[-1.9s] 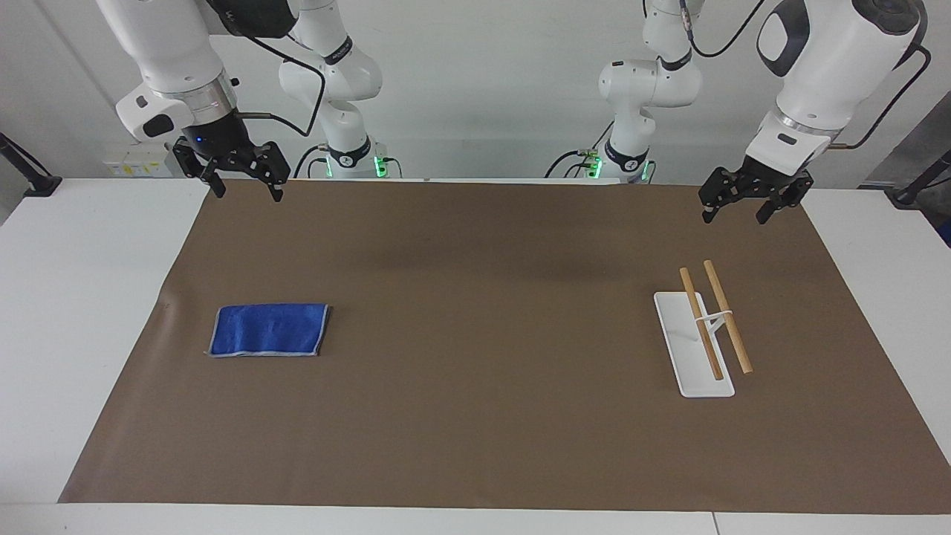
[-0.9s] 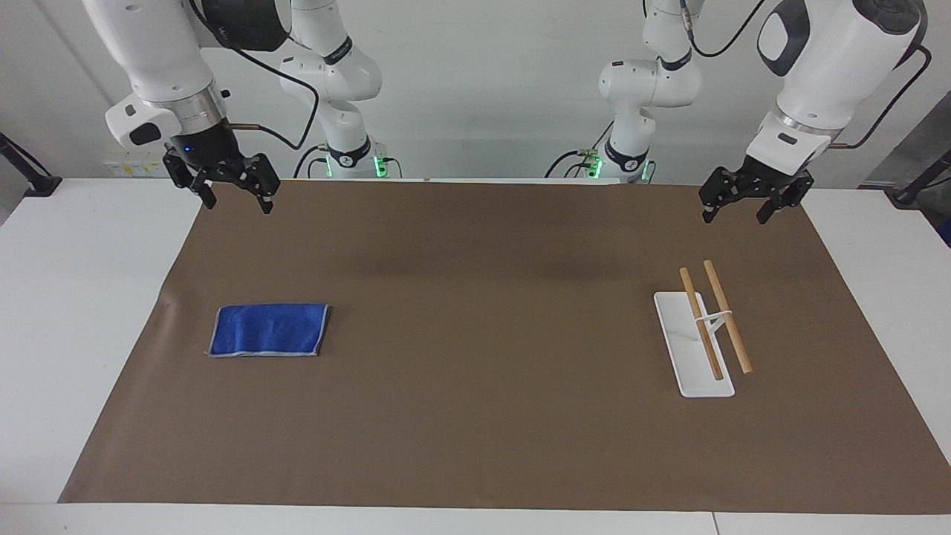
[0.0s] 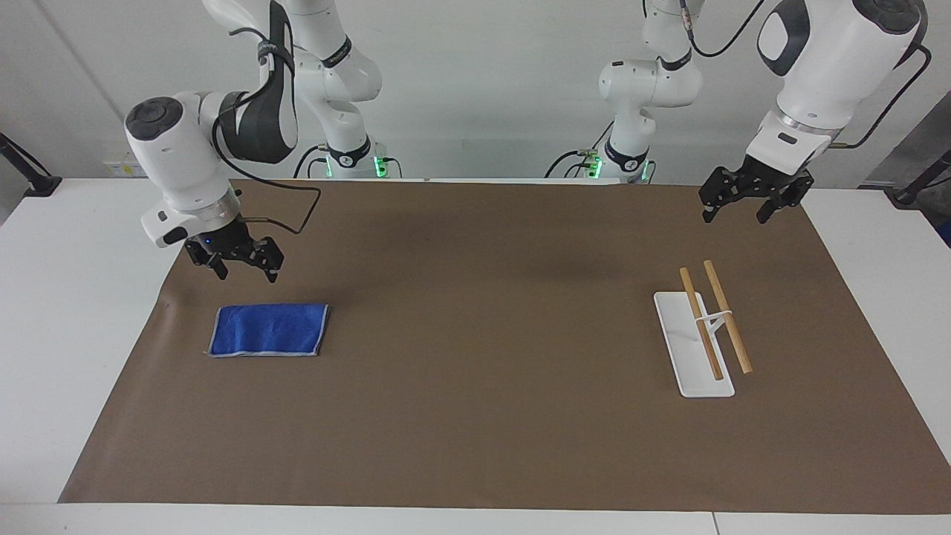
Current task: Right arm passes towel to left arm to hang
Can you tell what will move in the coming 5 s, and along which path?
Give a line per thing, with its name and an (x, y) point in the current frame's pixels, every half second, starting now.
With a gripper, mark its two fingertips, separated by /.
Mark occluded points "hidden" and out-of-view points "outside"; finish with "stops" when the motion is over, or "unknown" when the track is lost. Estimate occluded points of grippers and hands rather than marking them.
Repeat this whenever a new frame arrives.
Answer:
blue towel: (269, 330) (269, 330) (269, 330) (269, 330) (269, 330) (269, 330) (269, 331) (272, 332) (299, 333) (387, 294) (422, 275)
robot's left gripper: (708, 219)/(758, 219) (708, 219)/(758, 219) (710, 219)/(760, 219) (712, 219)/(762, 219) (712, 219)/(762, 219) (713, 219)/(762, 219) (716, 220)/(765, 219) (717, 220)/(766, 219) (731, 230)/(780, 228) (689, 238)/(726, 233) (601, 249)/(627, 243)
robot's right gripper: (226, 276)/(272, 278) (237, 313)/(280, 315) (249, 319)/(290, 321) (250, 323)/(289, 325) (253, 324)/(292, 326) (255, 324)/(292, 326) (271, 327)/(277, 328) (278, 326)/(283, 326) (338, 311)/(344, 311) (388, 282)/(393, 281) (441, 250)/(446, 249)

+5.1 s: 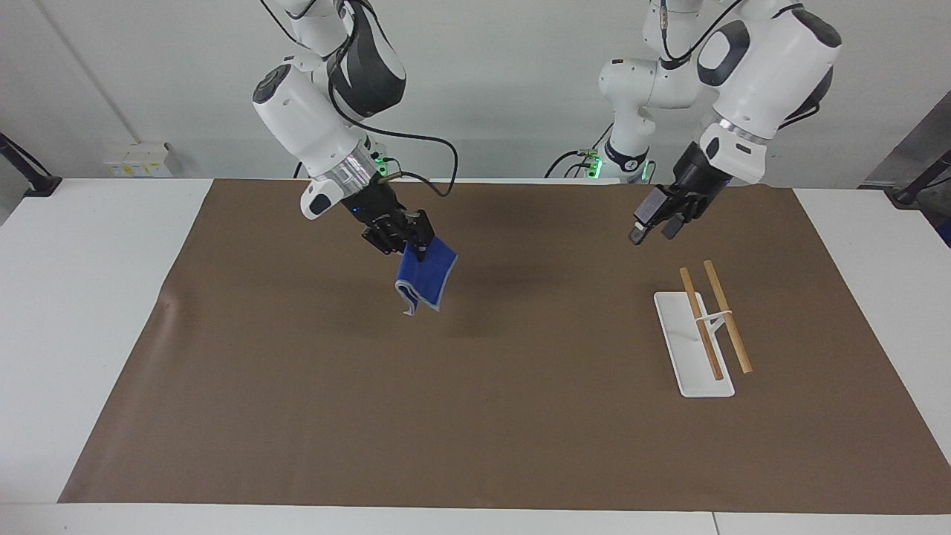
blue towel: (425, 273) (462, 255) (488, 247) (496, 244) (495, 244) (493, 245) (494, 254) (533, 270) (616, 298) (702, 317) (727, 318)
robot's left gripper: (589, 252)/(613, 245) (536, 262)/(553, 251) (510, 254)/(523, 241) (511, 254)/(522, 241) (512, 253)/(513, 251) (512, 252)/(513, 252) (520, 256)/(520, 256) (579, 280)/(579, 280) (678, 307)/(678, 307) (748, 312)/(747, 312) (782, 310)/(781, 309)
robot's right gripper: (447, 248)/(452, 246) (476, 233)/(481, 231) (493, 233)/(497, 232) (494, 234)/(498, 233) (494, 234)/(498, 233) (493, 234)/(498, 233) (462, 241)/(492, 235) (392, 248)/(433, 247) (325, 252)/(372, 253) (294, 246)/(343, 250) (269, 240)/(319, 245)

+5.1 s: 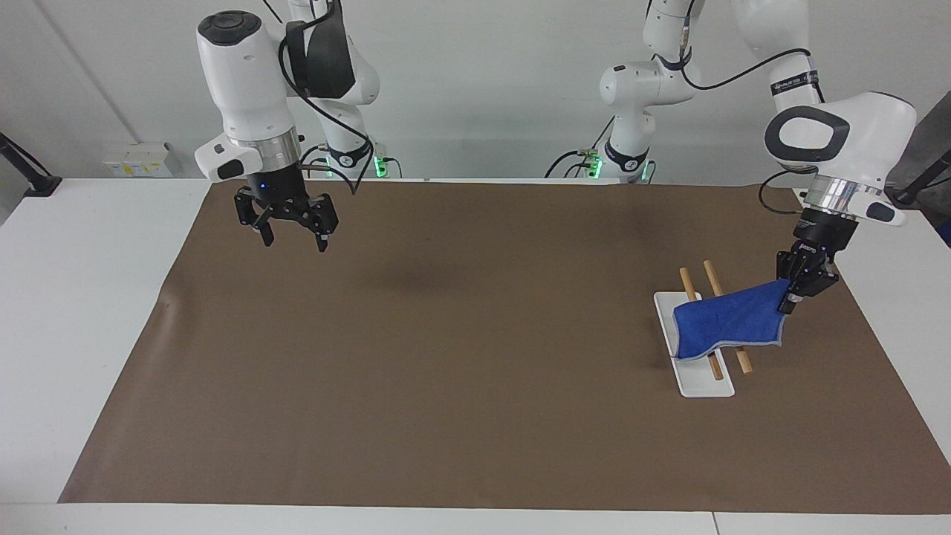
blue towel: (730, 318) (723, 322) (718, 322) (707, 326) stops
robot's left gripper: (778, 309)/(777, 308) (767, 305)/(766, 304) (771, 308)/(761, 300) (792, 308)/(774, 293) (822, 296)/(810, 278) (839, 266)/(843, 246) (738, 236)/(766, 227) (720, 236)/(755, 231) (718, 230)/(755, 226) (711, 228)/(761, 222) (708, 236)/(758, 231)
robot's right gripper: (265, 234)/(316, 240) (256, 217)/(309, 222) (241, 210)/(292, 217) stops

